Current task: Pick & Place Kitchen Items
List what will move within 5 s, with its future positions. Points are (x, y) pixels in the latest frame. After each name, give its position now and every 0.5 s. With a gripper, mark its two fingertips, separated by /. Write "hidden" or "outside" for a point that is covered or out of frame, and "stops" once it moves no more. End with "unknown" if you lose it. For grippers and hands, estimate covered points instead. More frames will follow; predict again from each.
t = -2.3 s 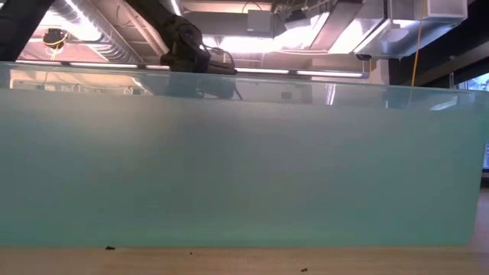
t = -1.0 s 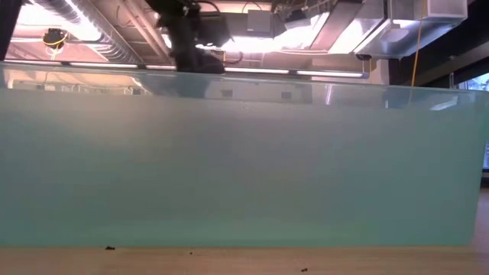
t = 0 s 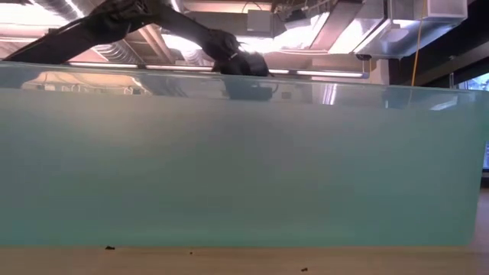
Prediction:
left gripper: (252, 136)/(258, 134) (250, 151)/(257, 149) (249, 159)/(255, 157) (254, 139)/(259, 137) (260, 101)/(264, 99) (249, 92)/(253, 92) (259, 63)/(264, 62) outside outside outside outside

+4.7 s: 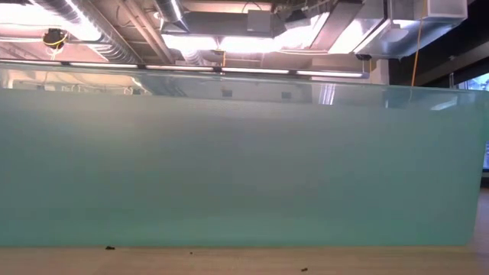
left gripper: outside outside outside (190, 28)/(187, 24) (223, 37)/(222, 33) (231, 23)/(230, 20) (231, 19)/(230, 14) (232, 23)/(231, 18) (233, 32)/(232, 28) stops
right gripper: outside outside outside outside (280, 40)/(304, 49) (268, 55)/(295, 62) (275, 69)/(286, 72) (283, 90)/(287, 91) (292, 115)/(296, 116) (302, 134)/(307, 135) (311, 153)/(317, 154)

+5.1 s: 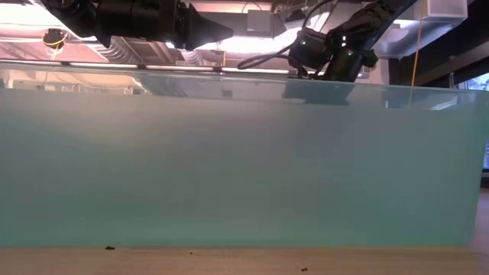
left gripper: (233, 34)/(232, 31) (249, 85)/(248, 82) (246, 102)/(244, 98) (253, 122)/(251, 117) (257, 134)/(253, 128) (257, 140)/(251, 132) (257, 144)/(251, 136) (258, 147)/(253, 141) (260, 151)/(254, 145) (268, 155)/(263, 149) (277, 158)/(272, 153)
right gripper: (313, 157)/(319, 158) (336, 167)/(342, 168) (348, 177)/(354, 179) (344, 179)/(350, 181) stops

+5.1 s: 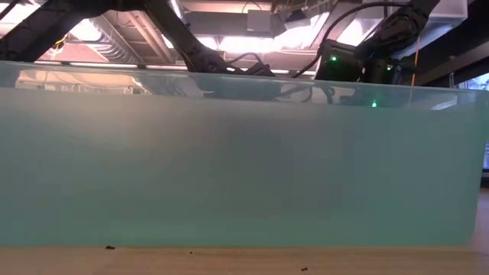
left gripper: (279, 159)/(274, 154) (279, 159)/(274, 154) (279, 159)/(273, 154) (279, 158)/(274, 154) (285, 156)/(280, 150) (291, 153)/(285, 147) (292, 151)/(287, 145) (286, 151)/(281, 145) (281, 151)/(276, 145) (279, 151)/(274, 145) (277, 151)/(272, 145)
right gripper: (345, 182)/(351, 183) (344, 177)/(350, 178) (342, 173)/(348, 174) (341, 173)/(347, 175) (336, 177)/(343, 178) (332, 180)/(338, 181) (329, 182)/(335, 183) (329, 182)/(335, 183) (328, 181)/(334, 182) (326, 179)/(332, 180) (323, 173)/(329, 174)

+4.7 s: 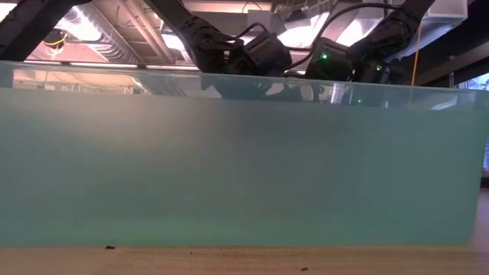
left gripper: (279, 151)/(274, 145) (276, 151)/(271, 145) (270, 150)/(266, 144) (256, 148)/(250, 141) (248, 151)/(243, 145) (247, 151)/(242, 145) (246, 151)/(241, 145) (246, 151)/(241, 145) (246, 151)/(241, 145) (243, 147)/(239, 141) (238, 124)/(234, 119)
right gripper: (325, 178)/(331, 180) (322, 170)/(328, 171) (319, 162)/(325, 163) (319, 159)/(325, 160) (316, 156)/(322, 158) (310, 151)/(317, 153) (304, 145)/(312, 148) (296, 134)/(304, 137) (296, 137)/(302, 140) (301, 140)/(306, 142) (312, 128)/(316, 130)

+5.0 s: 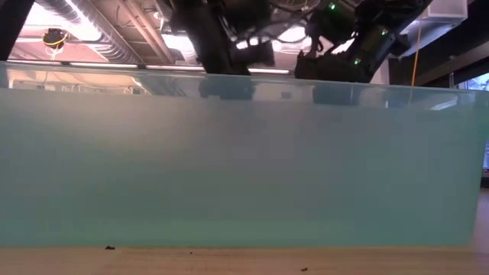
translucent teal plastic bin: (240, 160) (240, 160) (240, 160) (240, 160) (234, 160) (232, 160) (226, 160) (221, 160) stops
orange spatula with wooden handle: hidden (267, 71) (206, 86) (219, 103) hidden hidden hidden hidden hidden hidden hidden
left gripper: (238, 124)/(234, 119) (219, 55)/(214, 53) (224, 21)/(220, 19) (219, 7)/(216, 6) (219, 5)/(215, 4) (219, 5)/(215, 5) (219, 5)/(215, 5) (219, 5)/(215, 5) (219, 7)/(215, 6) (215, 24)/(212, 23) (217, 32)/(213, 30)
right gripper: (312, 128)/(316, 130) (327, 80)/(335, 82) (269, 99)/(277, 101) (258, 118)/(266, 120) (259, 137)/(267, 139) (269, 154)/(277, 155) (279, 169)/(288, 170) (279, 170)/(290, 173) (257, 138)/(265, 140) (271, 93)/(277, 95) (283, 34)/(315, 48)

